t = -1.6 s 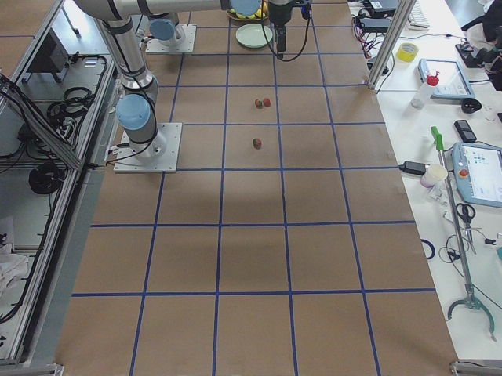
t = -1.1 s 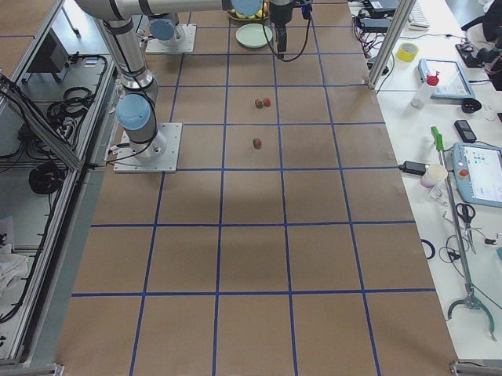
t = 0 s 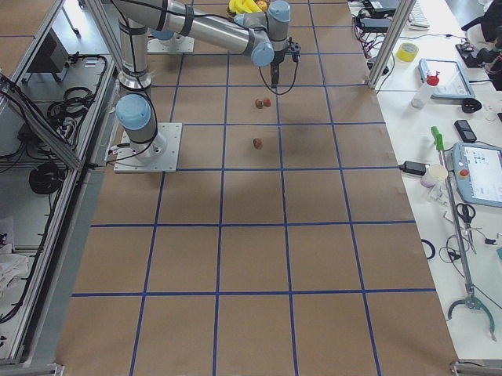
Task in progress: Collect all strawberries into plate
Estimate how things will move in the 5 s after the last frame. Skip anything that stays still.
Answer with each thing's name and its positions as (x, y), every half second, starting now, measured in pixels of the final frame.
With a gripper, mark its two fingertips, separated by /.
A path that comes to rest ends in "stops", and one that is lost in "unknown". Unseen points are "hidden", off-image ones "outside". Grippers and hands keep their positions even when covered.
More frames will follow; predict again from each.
red strawberry: (267, 102) (267, 102) (267, 102) (267, 102) (271, 87) hidden hidden (255, 68) hidden hidden hidden
robot's right gripper: (273, 73)/(273, 87) (268, 88)/(269, 101) (268, 94)/(269, 106) (267, 99)/(267, 104) (272, 85)/(272, 91) (264, 68)/(263, 73) (257, 64)/(256, 69) (260, 61)/(257, 73) (267, 73)/(267, 86) (262, 93)/(261, 105) (258, 96)/(257, 107)

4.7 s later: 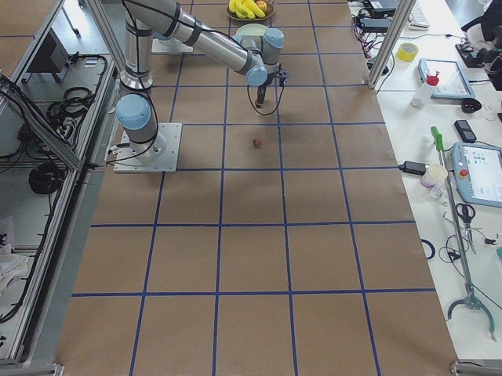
dark strawberry with green top: (258, 103) (259, 100) (259, 97) (258, 88) (255, 74) (254, 68) (253, 69) hidden hidden hidden (253, 69)
robot's right gripper: (259, 95)/(258, 106) (258, 98)/(257, 107) (258, 98)/(257, 103) (260, 75)/(259, 81) (255, 63)/(253, 69) (256, 59)/(252, 70) (267, 56)/(263, 72) (273, 83)/(272, 98) (265, 113)/(266, 130) (256, 129)/(257, 145) (256, 134)/(257, 146)

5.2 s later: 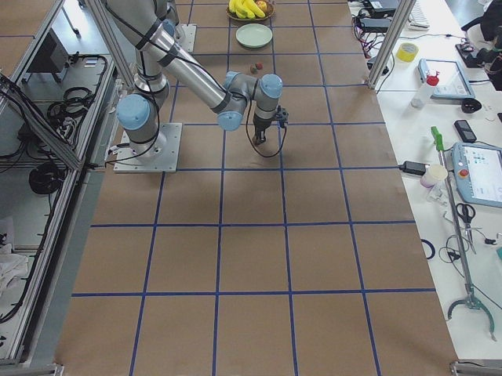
dark red strawberry: (257, 142) (256, 121) (255, 103) hidden hidden hidden (263, 70) stops
robot's left gripper: outside outside outside outside outside outside outside outside outside outside outside/(264, 3)
robot's right gripper: (257, 137)/(257, 144) (258, 133)/(259, 139) (255, 95)/(255, 101) (259, 68)/(258, 73) (261, 62)/(260, 68) (262, 57)/(259, 72) (266, 50)/(264, 66) (270, 31)/(268, 46) (268, 29)/(268, 44) (271, 42)/(272, 55) (276, 44)/(277, 58)

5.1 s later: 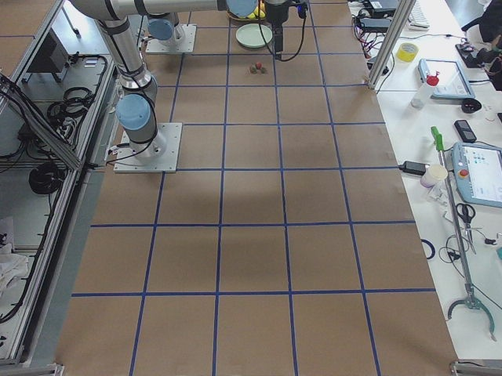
robot's left gripper: outside/(264, 3) (267, 3)/(268, 12) (274, 27)/(274, 37) (273, 47)/(273, 56) (268, 57)/(267, 66) (265, 60)/(264, 68) (264, 64)/(262, 71) (263, 68)/(262, 71) (272, 58)/(272, 61) (277, 30)/(278, 34) (264, 23)/(265, 27)

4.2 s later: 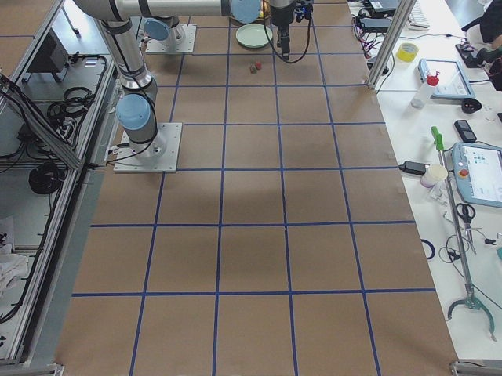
robot's left gripper: (279, 43)/(279, 46) (270, 25)/(271, 29) (258, 22)/(259, 26) (255, 21)/(258, 28) (265, 22)/(268, 32) (263, 37)/(268, 47) (260, 49)/(261, 59) (260, 54)/(257, 64) (259, 57)/(257, 67) (257, 60)/(258, 69) (255, 63)/(256, 68)

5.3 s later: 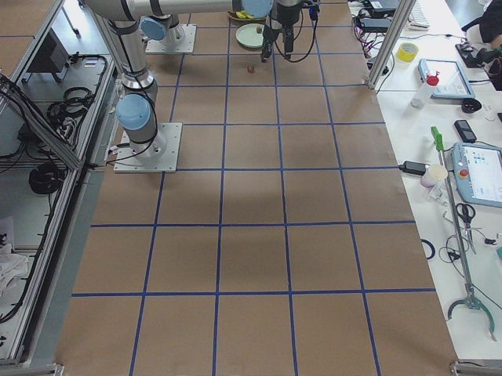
red strawberry: (264, 60) (269, 35) (268, 32) (265, 33) (264, 33) hidden hidden hidden hidden hidden (264, 33)
dark strawberry with green top: (250, 69) (250, 69) (250, 69) (250, 69) (250, 69) (250, 69) (250, 69) (250, 69) (251, 67) (259, 54) (267, 40)
robot's left gripper: (262, 57)/(263, 61) (268, 31)/(269, 35) (258, 23)/(259, 27) (256, 21)/(258, 29) (261, 25)/(264, 34) (260, 44)/(259, 53) (254, 56)/(251, 65) (252, 61)/(249, 70) (250, 65)/(248, 71) (258, 59)/(257, 62) (265, 29)/(265, 32)

